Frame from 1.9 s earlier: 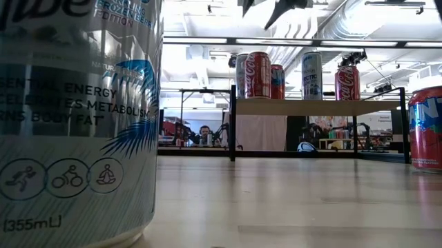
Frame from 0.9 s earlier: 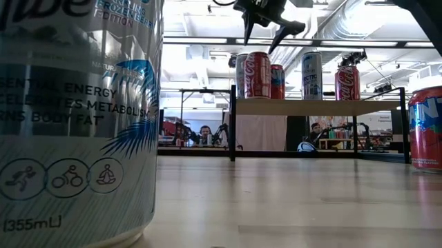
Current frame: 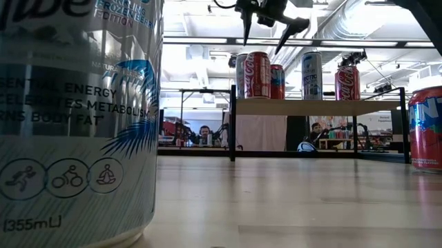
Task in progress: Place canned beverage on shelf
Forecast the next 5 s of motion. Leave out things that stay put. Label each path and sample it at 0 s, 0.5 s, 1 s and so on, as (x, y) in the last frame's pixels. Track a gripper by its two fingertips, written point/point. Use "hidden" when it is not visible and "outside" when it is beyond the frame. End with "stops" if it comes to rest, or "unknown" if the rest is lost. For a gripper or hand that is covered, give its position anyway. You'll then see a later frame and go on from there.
robot's right gripper: (247, 46)/(276, 55) (245, 52)/(274, 59) (246, 61)/(276, 67) (249, 61)/(269, 65) (247, 59)/(267, 65) (247, 59)/(265, 65) (249, 60)/(264, 66) (247, 60)/(265, 67) (248, 60)/(270, 68) (246, 46)/(272, 53) (248, 47)/(280, 48)

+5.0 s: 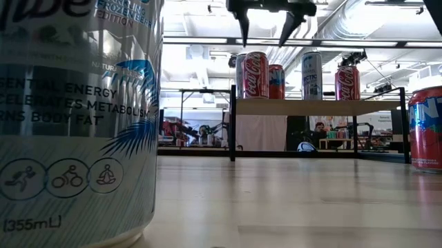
red Coca-Cola can: (256, 75) (256, 75) (256, 75) (260, 76) (260, 76) (260, 76) (260, 76) (260, 76) (261, 77) (264, 78) (265, 79)
robot's right gripper: (248, 47)/(280, 48) (246, 58)/(277, 61) (251, 67)/(281, 73) (253, 75)/(282, 79) (255, 77)/(277, 81) (262, 83)/(268, 84) (254, 77)/(275, 81) (251, 69)/(281, 74) (254, 71)/(283, 76) (255, 71)/(282, 76) (260, 73)/(275, 76)

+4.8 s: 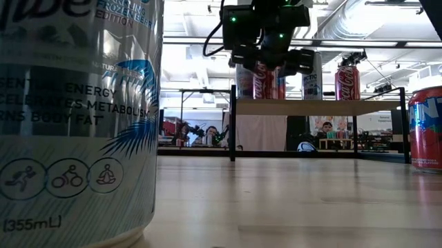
robot's right gripper: (258, 72)/(278, 75) (260, 77)/(271, 80) (269, 63)/(294, 65) (265, 62)/(293, 67) (264, 77)/(291, 85) (260, 77)/(290, 83) (254, 76)/(286, 81) (251, 76)/(282, 80) (251, 80)/(281, 82) (252, 83)/(281, 85) (251, 87)/(279, 89)

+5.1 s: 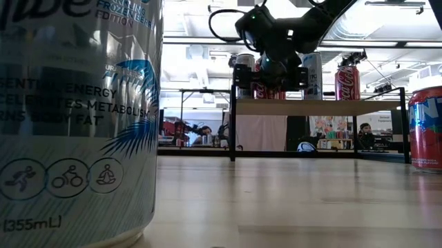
red Coca-Cola can: (266, 79) (265, 79) (269, 76) (273, 73) (284, 70) (320, 67) (346, 68) (359, 70) (365, 73) (368, 74) (369, 74)
robot's right gripper: (251, 87)/(279, 89) (253, 88)/(275, 90) (253, 88)/(274, 90) (258, 79)/(281, 79) (271, 73)/(294, 76) (306, 73)/(331, 72) (329, 74)/(354, 75) (346, 75)/(371, 76) (352, 79)/(378, 79) stops

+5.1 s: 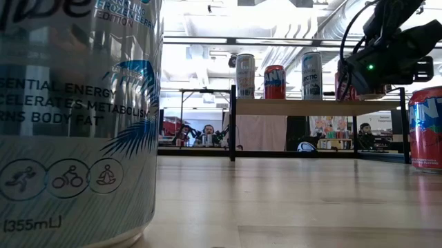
robot's right gripper: (353, 81)/(380, 81) (353, 84)/(379, 84) (350, 86)/(376, 85) (349, 87)/(378, 85) (347, 86)/(377, 86) (344, 85)/(377, 86) (347, 89)/(381, 90) (350, 87)/(386, 90) (380, 86)/(427, 84) (414, 100)/outside (384, 92)/outside

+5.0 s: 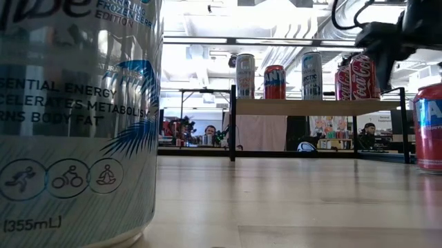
silver Arctic Vibe can: (73, 110) (73, 110) (73, 110) (73, 110) (73, 110) (73, 110) (72, 110) (72, 110) (72, 109) (84, 108) (100, 107)
robot's right gripper: (384, 92)/outside (346, 52)/(384, 71) (330, 17)/(372, 45) outside outside outside outside outside outside/(162, 4) outside/(162, 14) outside/(169, 13)

